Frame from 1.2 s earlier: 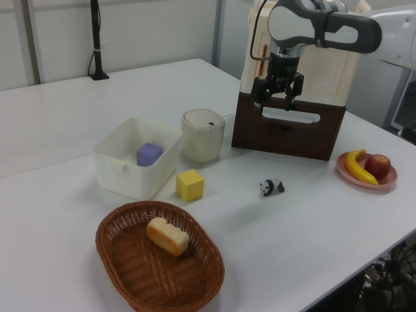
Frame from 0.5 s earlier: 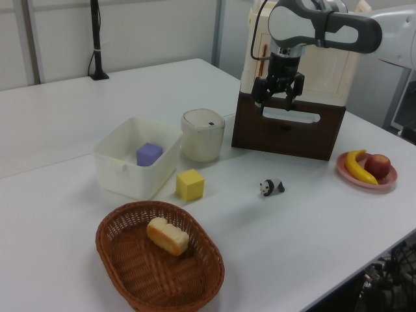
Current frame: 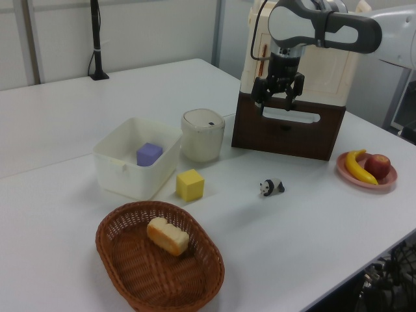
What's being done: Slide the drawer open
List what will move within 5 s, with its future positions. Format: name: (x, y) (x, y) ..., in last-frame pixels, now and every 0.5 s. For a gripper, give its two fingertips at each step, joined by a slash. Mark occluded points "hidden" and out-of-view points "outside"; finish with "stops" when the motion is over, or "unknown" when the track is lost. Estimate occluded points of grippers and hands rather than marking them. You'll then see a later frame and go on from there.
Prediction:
dark brown drawer: (289, 119) (289, 119) (289, 119) (289, 119) (289, 119) (289, 119) (289, 121) (288, 124) (286, 127) stops
gripper: (286, 109)/(260, 114) (287, 109)/(264, 115) (291, 103)/(276, 115) (286, 105)/(278, 122) (283, 113)/(278, 130) (285, 117)/(281, 130) (284, 123)/(282, 132) (284, 132)/(282, 140) (281, 136)/(280, 145) (280, 135)/(276, 152) (282, 131)/(278, 149)

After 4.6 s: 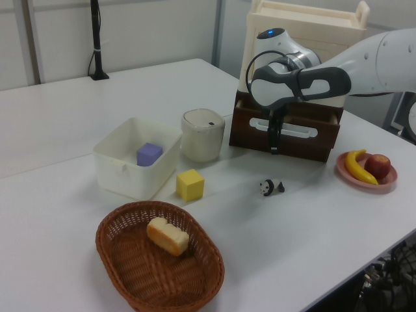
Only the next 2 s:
gripper: (279, 134)/(275, 152) (283, 130)/(279, 148) (283, 122)/(277, 139) (275, 127)/(254, 139) (281, 126)/(253, 132)

